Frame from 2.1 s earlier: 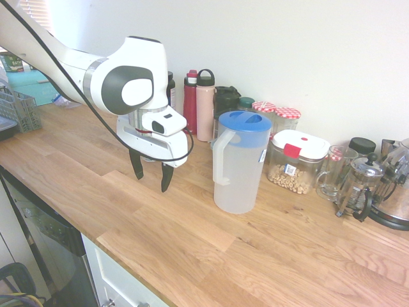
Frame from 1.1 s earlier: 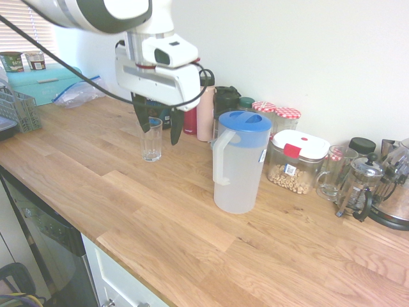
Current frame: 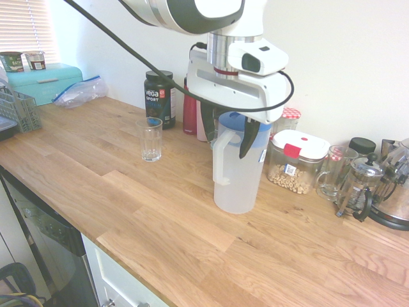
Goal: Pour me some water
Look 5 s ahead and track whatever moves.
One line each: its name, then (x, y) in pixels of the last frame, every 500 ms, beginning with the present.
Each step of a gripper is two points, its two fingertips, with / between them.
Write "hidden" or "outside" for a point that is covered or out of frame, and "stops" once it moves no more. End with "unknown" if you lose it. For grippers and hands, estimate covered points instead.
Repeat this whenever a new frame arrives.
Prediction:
translucent pitcher with blue lid: (240, 162) (240, 162) (240, 162) (240, 162) (237, 162) (233, 161) (223, 152) (201, 135) (173, 132) (154, 130) (154, 131)
gripper: (241, 153)/(212, 137) (246, 166)/(215, 152) (239, 161)/(209, 149) (234, 160)/(212, 152) (226, 158)/(218, 154) (225, 156)/(221, 155) (224, 140)/(220, 139) (197, 114)/(194, 114) (165, 104)/(161, 105) (145, 111)/(141, 112) (153, 101)/(150, 102)

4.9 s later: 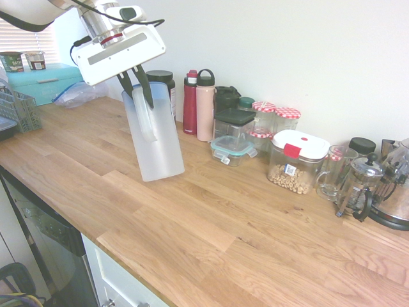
translucent pitcher with blue lid: (153, 132) (155, 130) (156, 130) (155, 132) (155, 134) (157, 133) (163, 129) (169, 124) (197, 134) (227, 145) (240, 157)
gripper: (150, 103)/(147, 105) (156, 100)/(153, 101) (152, 96)/(150, 97) (147, 95)/(144, 96) (148, 99)/(145, 101) (147, 102)/(145, 103) (151, 98)/(149, 99) (167, 91)/(164, 92) (197, 114)/(193, 114) (230, 132)/(226, 132) (240, 148)/(237, 147)

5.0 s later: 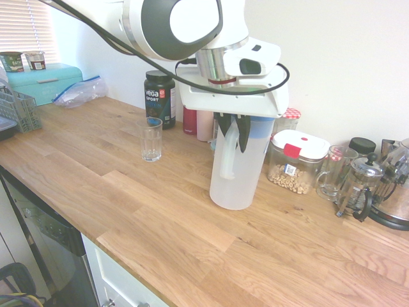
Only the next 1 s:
translucent pitcher with blue lid: (240, 157) (243, 168) (243, 168)
gripper: (240, 148)/(237, 147) (242, 163)/(238, 162) (242, 164)/(238, 164)

